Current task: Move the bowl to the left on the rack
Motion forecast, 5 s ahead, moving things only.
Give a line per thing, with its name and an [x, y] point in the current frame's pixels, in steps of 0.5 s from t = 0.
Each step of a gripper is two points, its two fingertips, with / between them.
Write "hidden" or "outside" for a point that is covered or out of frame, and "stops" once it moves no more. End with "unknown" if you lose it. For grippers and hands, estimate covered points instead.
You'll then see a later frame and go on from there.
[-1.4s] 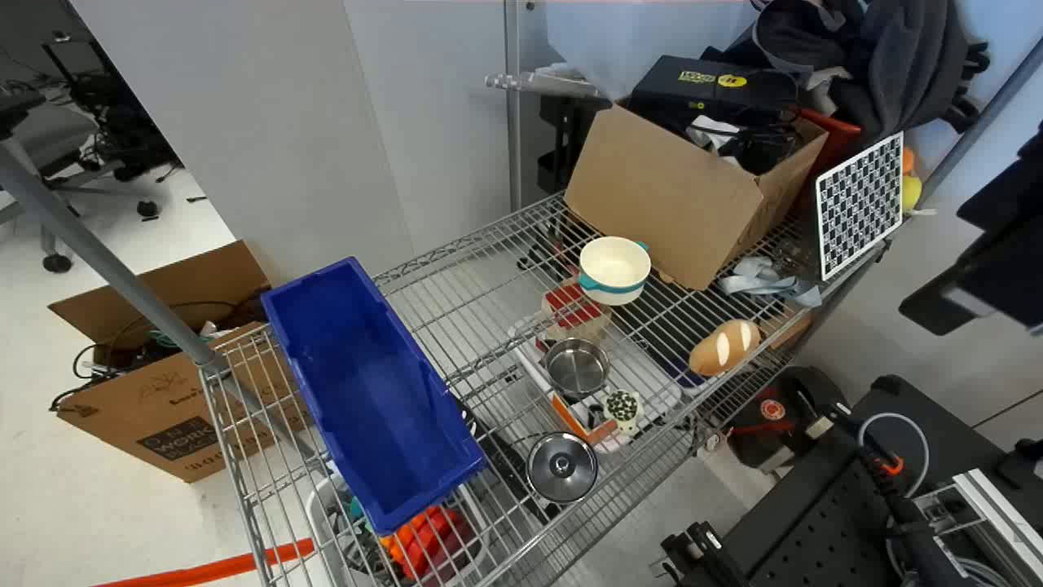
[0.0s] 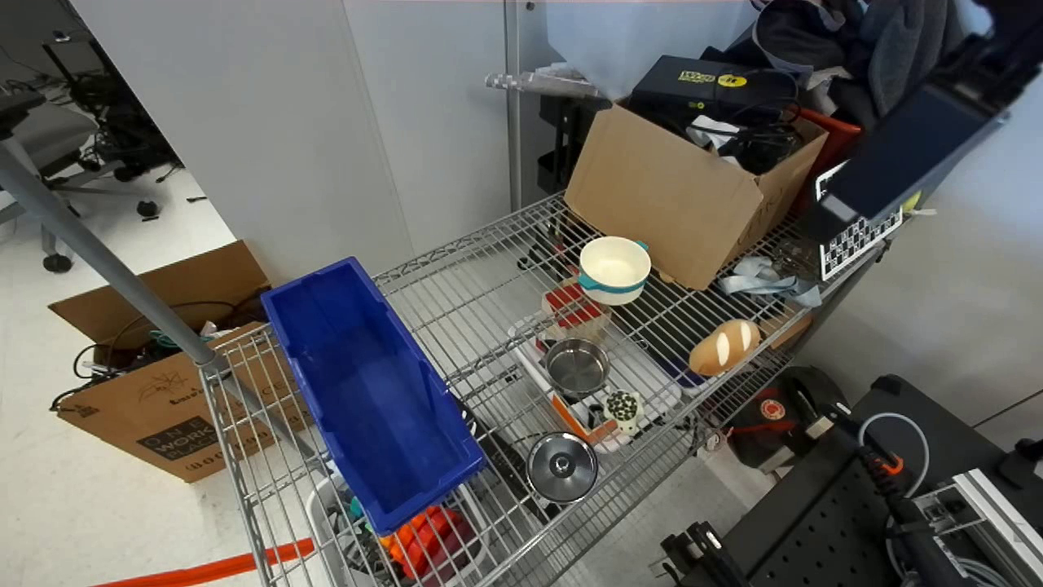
cream and teal bowl: [614, 271] [614, 271] [614, 271] [614, 271] [614, 271] [614, 271] [614, 271] [617, 271] [633, 286] [634, 258] [587, 254]
gripper: [882, 165]/[819, 227] [776, 122]/[715, 150] [687, 167]/[639, 187] [643, 221]/[602, 239] [617, 225]/[574, 233] [607, 249]/[561, 247] [613, 266]/[567, 262] [612, 279]/[587, 277] [607, 287]/[602, 287] [605, 255]/[602, 255] [557, 252]/[554, 252]

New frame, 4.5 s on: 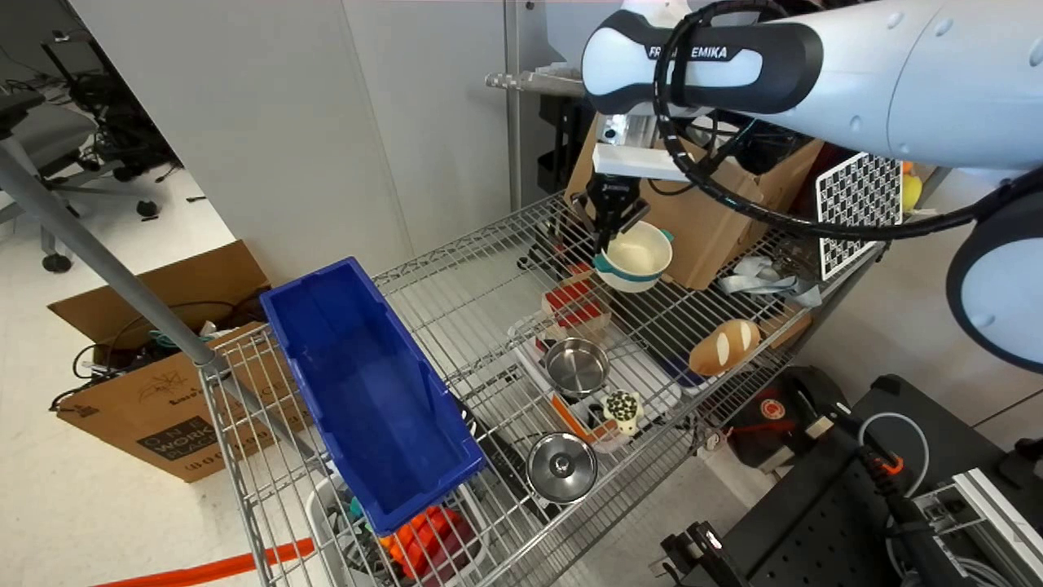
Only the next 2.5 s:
cream and teal bowl: [634, 256] [583, 258] [523, 307] [512, 324] stops
gripper: [604, 253]/[601, 253] [551, 253]/[548, 254] [489, 311]/[486, 312] [481, 334]/[478, 335] [489, 340]/[483, 343] [493, 325]/[459, 343]

